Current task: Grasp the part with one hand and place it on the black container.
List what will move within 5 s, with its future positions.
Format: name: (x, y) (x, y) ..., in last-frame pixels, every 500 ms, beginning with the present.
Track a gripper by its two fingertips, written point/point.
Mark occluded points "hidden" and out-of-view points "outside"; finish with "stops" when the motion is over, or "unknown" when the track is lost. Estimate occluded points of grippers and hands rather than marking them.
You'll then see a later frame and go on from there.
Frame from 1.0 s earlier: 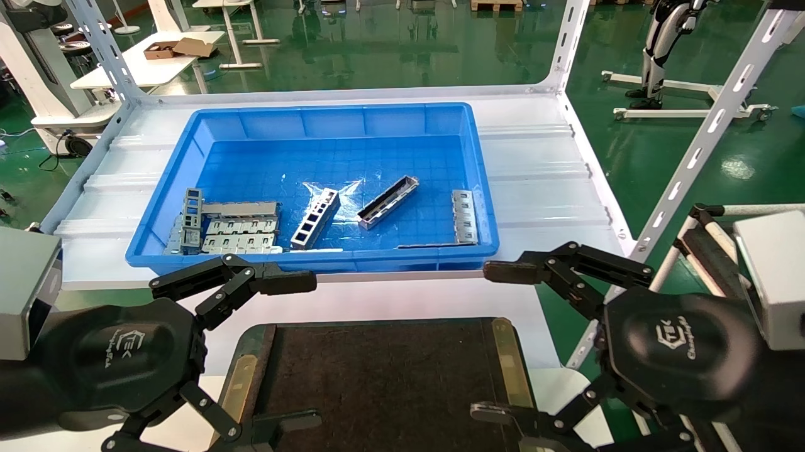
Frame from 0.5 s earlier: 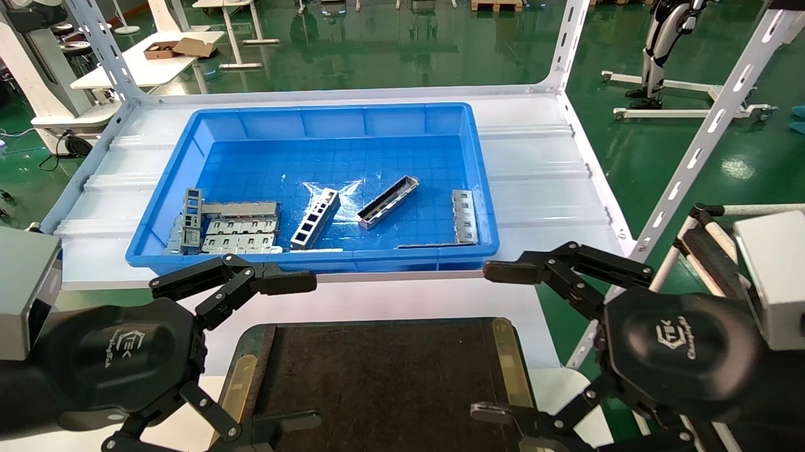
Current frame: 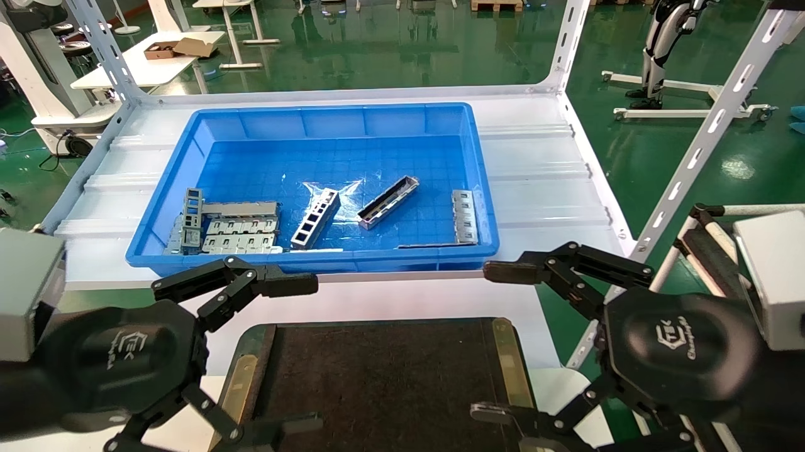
slotted metal bracket: (387, 201) (387, 201) (387, 201) (387, 201) (387, 201) (386, 200) (404, 162) (406, 227) (402, 319) (397, 370) (389, 361)
robot's left gripper: (308, 388)/(303, 285) (369, 274)/(346, 213) (413, 187)/(380, 154) (407, 202)/(374, 173) (401, 208)/(370, 183) (392, 208)/(372, 192) (403, 179)/(394, 172) (422, 200)/(415, 191) (421, 343)/(413, 334) (399, 364)/(389, 361) (393, 353)/(384, 354)
robot's right gripper: (483, 411)/(483, 269) (483, 411)/(483, 269) (483, 411)/(483, 269) (483, 411)/(483, 269) (478, 403)/(479, 274) (463, 374)/(465, 292) (456, 344)/(457, 316) (455, 333)/(456, 326) stops

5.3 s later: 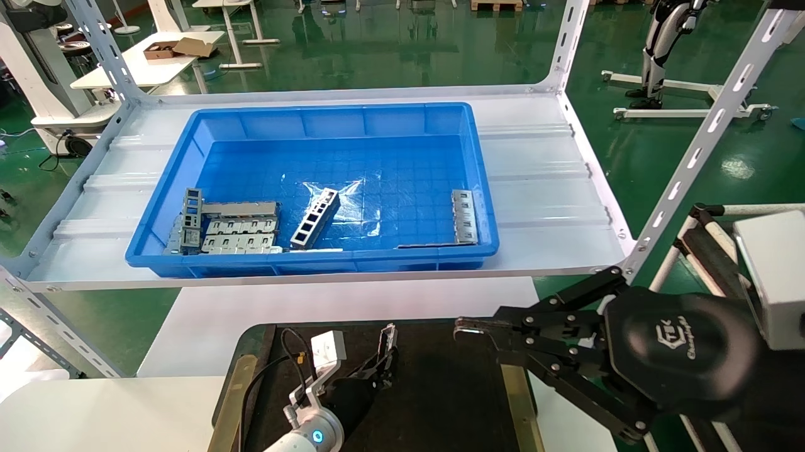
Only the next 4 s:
slotted metal bracket: (385, 355) (383, 363) (387, 372) stops
robot's left gripper: (390, 356)/(381, 357) (386, 367)/(377, 369) (390, 370)/(379, 372) (396, 366)/(373, 366) (400, 385)/(368, 370) (371, 400)/(340, 370) (357, 405)/(330, 361) (342, 399)/(319, 346) (334, 397)/(313, 341)
robot's right gripper: (455, 333)/(456, 326) (455, 333)/(456, 326) (456, 340)/(456, 320) (461, 366)/(463, 298) (474, 397)/(476, 277) (483, 410)/(483, 269) stops

